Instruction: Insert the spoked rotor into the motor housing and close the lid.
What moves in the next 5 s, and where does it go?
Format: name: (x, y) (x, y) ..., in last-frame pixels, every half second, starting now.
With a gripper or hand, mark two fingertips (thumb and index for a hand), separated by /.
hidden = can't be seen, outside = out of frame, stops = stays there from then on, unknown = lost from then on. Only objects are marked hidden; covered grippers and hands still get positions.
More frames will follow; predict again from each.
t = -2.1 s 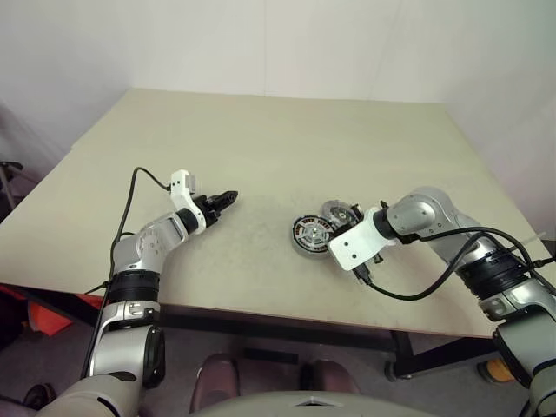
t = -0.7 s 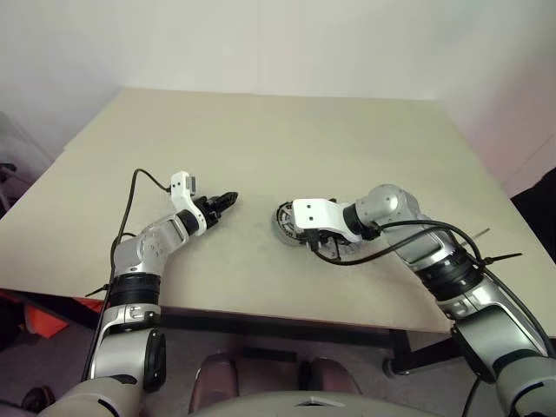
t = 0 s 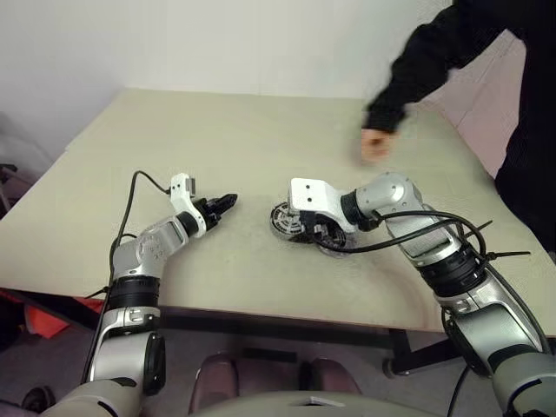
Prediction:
round motor housing with spoked rotor: (290, 222) (291, 221) (296, 227) (297, 229) (297, 229) (297, 229) (300, 216) (301, 211) (297, 218) (281, 226) (278, 224)
grey motor lid: (336, 239) (326, 213) (312, 200) (306, 198) (306, 198) (306, 198) (326, 201) (331, 200) (326, 221) (314, 231) (319, 231)
left gripper: (237, 195)/(235, 199) (240, 195)/(237, 200) (230, 192)/(228, 196) stops
right gripper: (293, 233)/(289, 239) (305, 230)/(305, 234) (312, 227)/(314, 231) (336, 222)/(337, 227) (325, 217)/(330, 223) (317, 218)/(325, 231) (316, 217)/(325, 236) (316, 214)/(325, 235) (308, 211)/(313, 238) (292, 220)/(295, 243) (288, 227)/(289, 239)
human hand: (382, 156)/(372, 162) (320, 204)/(310, 215) (294, 218)/(286, 235) outside outside outside outside outside outside outside outside

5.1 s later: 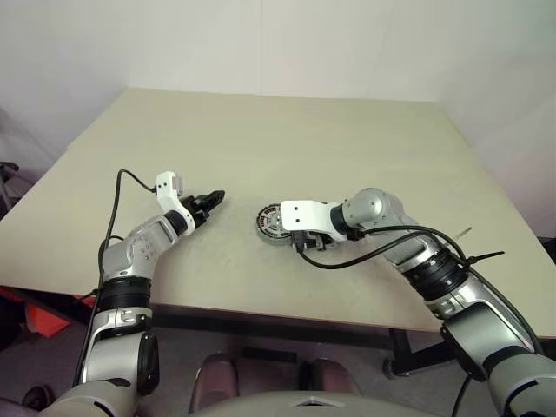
grey motor lid: (320, 231) (322, 230) (322, 230) (322, 230) (323, 228) (323, 226) (312, 207) (298, 209) stops
left gripper: (225, 191)/(223, 195) (229, 192)/(228, 196) (238, 194)/(236, 198) (235, 195)/(234, 200) stops
right gripper: (288, 228)/(288, 238) (289, 200)/(293, 202) (334, 226)/(338, 228) (334, 242)/(338, 246) (324, 231)/(328, 239) (313, 219)/(319, 232) (294, 204)/(304, 216) (272, 208)/(284, 213) (278, 206)/(301, 193) (281, 208)/(303, 196) (283, 208)/(305, 197)

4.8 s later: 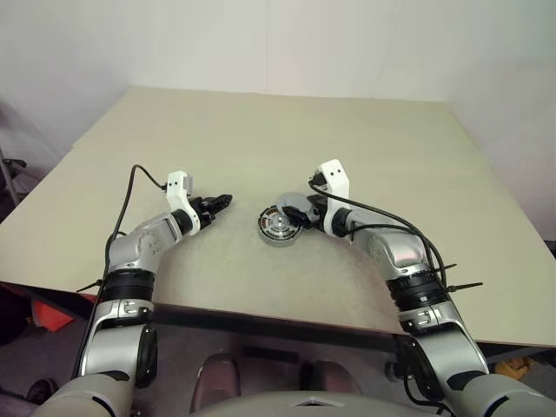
round motor housing with spoked rotor: (279, 225) (279, 226) (279, 231) (281, 236) (281, 239) stops
grey motor lid: (295, 207) (294, 207) (290, 218) (284, 229) (282, 234) stops
right gripper: (282, 208)/(305, 197) (284, 208)/(304, 198) (279, 221)/(297, 205) (275, 234)/(289, 213) (272, 240)/(286, 217) stops

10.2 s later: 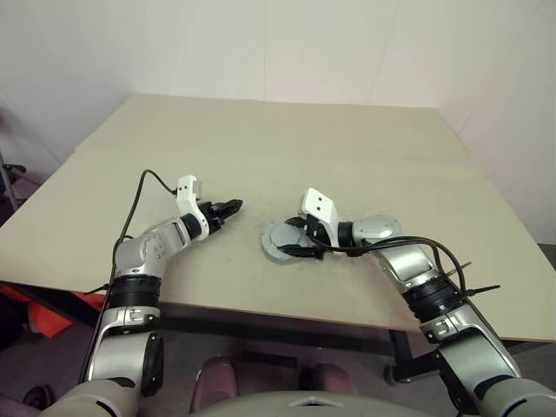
left gripper: (242, 201)/(241, 205) (260, 208)/(257, 212) (265, 223)/(262, 227) (266, 231)/(262, 235) (263, 221)/(260, 225) (261, 211)/(258, 215) (270, 218)/(267, 221) (271, 229)/(267, 233) (269, 232)/(264, 236) (262, 228)/(259, 232) (256, 229)/(253, 233)
right gripper: (277, 248)/(284, 222) (275, 245)/(282, 220) (274, 245)/(283, 218) (275, 244)/(287, 214) (277, 242)/(289, 211) (279, 240)/(292, 209) (286, 236)/(298, 209) (314, 219)/(321, 215) (312, 228)/(318, 232) (288, 239)/(294, 245) (276, 235)/(288, 247)

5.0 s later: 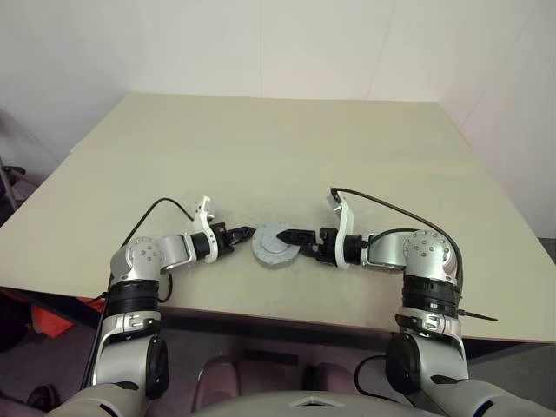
round motor housing with spoked rotor: (276, 247) (275, 246) (276, 245) (274, 244) (273, 242) (268, 239) (269, 232) (273, 213) (276, 197) (276, 184) (268, 175)
grey motor lid: (276, 242) (275, 242) (276, 241) (274, 239) (273, 237) (267, 235) (268, 226) (272, 207) (275, 190) (276, 177) (268, 169)
left gripper: (256, 229)/(253, 233) (260, 209)/(256, 214) (262, 246)/(258, 248) (257, 241)/(254, 244) (256, 239)/(253, 242) (238, 204)/(235, 208) (237, 204)/(234, 208) (237, 202)/(234, 207) (233, 195)/(230, 201) (225, 179)/(224, 188) (243, 168)/(246, 191)
right gripper: (276, 235)/(288, 247) (274, 231)/(286, 243) (274, 229)/(287, 242) (272, 230)/(285, 242) (277, 229)/(289, 241) (272, 222)/(283, 236) (275, 215)/(285, 232) (280, 205)/(288, 223) (284, 189)/(291, 208) (284, 176)/(290, 197) (279, 168)/(285, 190)

